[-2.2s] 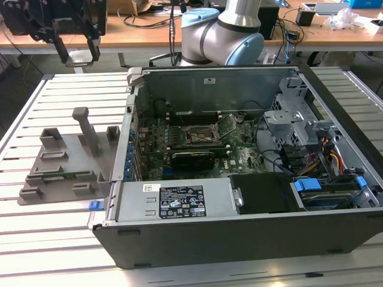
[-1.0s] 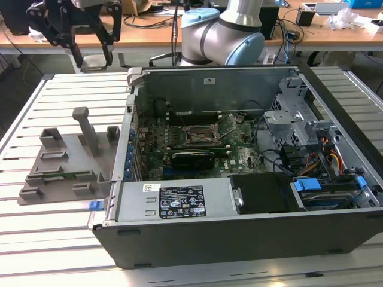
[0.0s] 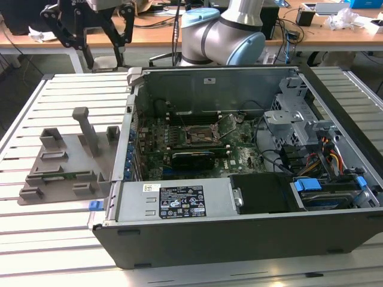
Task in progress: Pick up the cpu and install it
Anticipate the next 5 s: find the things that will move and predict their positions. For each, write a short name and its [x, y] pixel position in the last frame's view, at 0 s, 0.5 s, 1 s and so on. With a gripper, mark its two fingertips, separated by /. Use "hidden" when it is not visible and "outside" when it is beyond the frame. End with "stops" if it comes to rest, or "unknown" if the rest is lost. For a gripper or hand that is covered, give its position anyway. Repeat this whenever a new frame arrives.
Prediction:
silver square CPU: [105, 64] [111, 64] [117, 65] [124, 65] [131, 65] [137, 66] [142, 66] [146, 66] [150, 66] [153, 67] [157, 67]
black two-finger gripper: [91, 68]/[120, 66] [97, 69]/[126, 66] [103, 69]/[132, 67] [110, 69]/[139, 67] [117, 70]/[145, 68] [124, 70]/[152, 68] [128, 71]/[157, 68] [132, 71]/[160, 69] [136, 71]/[164, 69] [140, 72]/[167, 69] [143, 72]/[170, 70]

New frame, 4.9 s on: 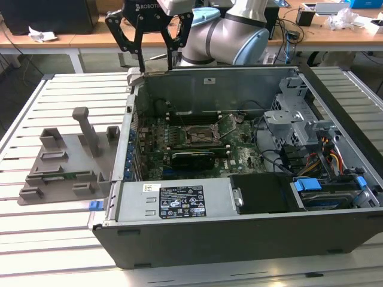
silver square CPU: [156, 67] [159, 68] [161, 68] [164, 69] [166, 70] [168, 71] [170, 72] [171, 74] [173, 76] [176, 77] [177, 79]
black two-finger gripper: [142, 72]/[170, 69] [145, 72]/[173, 70] [148, 73]/[175, 71] [150, 73]/[178, 71] [153, 74]/[180, 72] [155, 75]/[182, 73] [156, 76]/[183, 74] [158, 78]/[185, 76] [160, 80]/[187, 79] [162, 82]/[189, 80] [164, 84]/[190, 82]

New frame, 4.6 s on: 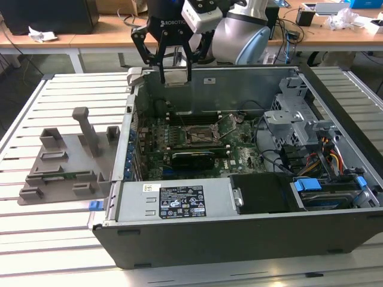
silver square CPU: [176, 78] [177, 79] [179, 81] [180, 83] [182, 85] [183, 87] [184, 89] [184, 91] [185, 92] [186, 94] [186, 95]
black two-finger gripper: [163, 83]/[189, 81] [164, 84]/[190, 82] [166, 85]/[192, 83] [168, 87]/[194, 85] [169, 89]/[195, 87] [170, 91]/[196, 89] [171, 93]/[197, 91] [172, 95]/[197, 93] [173, 97]/[198, 95] [174, 99]/[199, 96] [174, 100]/[199, 98]

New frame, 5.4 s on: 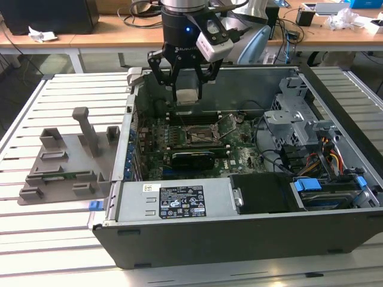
silver square CPU: [187, 96] [187, 99] [190, 102] [196, 105] [197, 106] [198, 107] stops
black two-finger gripper: [175, 101]/[200, 99] [175, 104]/[200, 102] [179, 106]/[203, 104] [184, 108]/[208, 106] [186, 109]/[209, 107] [187, 110]/[210, 108] stops

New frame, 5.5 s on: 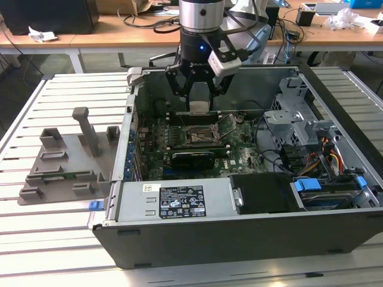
black two-finger gripper: [188, 111]/[211, 110] [187, 110]/[210, 111] [187, 109]/[209, 111] [187, 109]/[209, 112] [186, 108]/[208, 113] [186, 108]/[207, 113] [186, 107]/[206, 113] stops

